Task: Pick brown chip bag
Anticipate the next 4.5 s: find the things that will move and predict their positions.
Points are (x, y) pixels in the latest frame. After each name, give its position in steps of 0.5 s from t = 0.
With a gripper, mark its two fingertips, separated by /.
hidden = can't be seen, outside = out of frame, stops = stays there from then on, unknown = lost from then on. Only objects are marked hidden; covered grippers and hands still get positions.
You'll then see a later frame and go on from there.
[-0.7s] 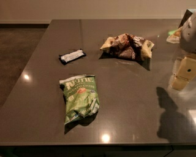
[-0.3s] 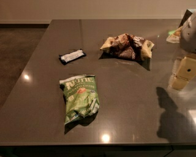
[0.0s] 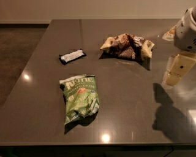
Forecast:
brown chip bag: (128, 47) (128, 47) (128, 47) (128, 47) (128, 47) (127, 46) (127, 45) (126, 43) (125, 34) (124, 25)
robot gripper: (166, 87)/(163, 38) (157, 78)/(159, 36) (149, 70)/(154, 35) (142, 64)/(148, 36) (134, 58)/(143, 36) (135, 54)/(141, 39) (135, 49)/(138, 41) (135, 43)/(137, 40) (136, 34)/(138, 31) (137, 25)/(138, 23)

